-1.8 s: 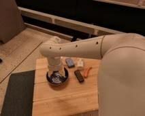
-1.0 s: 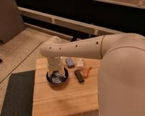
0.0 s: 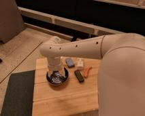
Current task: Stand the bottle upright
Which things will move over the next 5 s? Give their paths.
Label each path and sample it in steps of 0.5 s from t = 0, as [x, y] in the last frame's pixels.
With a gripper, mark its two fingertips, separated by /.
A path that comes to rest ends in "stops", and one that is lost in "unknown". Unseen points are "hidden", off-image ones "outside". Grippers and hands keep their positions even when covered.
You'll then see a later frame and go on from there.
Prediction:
robot's right gripper: [51, 77]/[65, 75] [51, 77]/[65, 75] [51, 77]/[65, 75] [51, 77]/[65, 75] [51, 77]/[65, 75] [52, 75]/[66, 73] [55, 63]/[68, 60] [56, 58]/[69, 55] [61, 56]/[73, 53] [70, 51]/[81, 49] [76, 49]/[87, 48]

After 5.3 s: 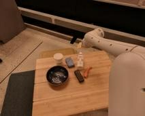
small clear plastic bottle: [80, 61] [80, 61] [80, 61] [80, 61] [80, 61] [81, 61] [82, 60] [82, 56] [82, 54] [81, 53] [80, 52]
robot's right gripper: [77, 49]/[88, 47] [79, 49]/[90, 48] [79, 50]/[89, 49] [78, 55]/[87, 55] [77, 55]/[86, 55] [79, 57]/[85, 57] [82, 55]/[82, 55] [81, 51]/[82, 51] [80, 49]/[81, 49] [79, 46]/[80, 45] [78, 44]/[79, 44]

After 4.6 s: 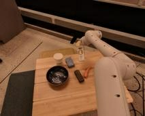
small clear plastic bottle: [81, 52] [80, 51] [79, 50] [78, 49] [75, 47] [75, 48] [78, 48] [79, 46] [78, 46] [77, 46] [77, 50]
robot's right gripper: [79, 45]/[79, 45] [78, 44]/[78, 43] [77, 43]/[78, 43] [74, 42]/[75, 42] [71, 40]/[71, 39] [71, 41]/[71, 40] [74, 40]/[75, 39] [74, 39]/[75, 39] [74, 36]/[75, 35] [74, 40]/[74, 40] [74, 43]/[75, 43]

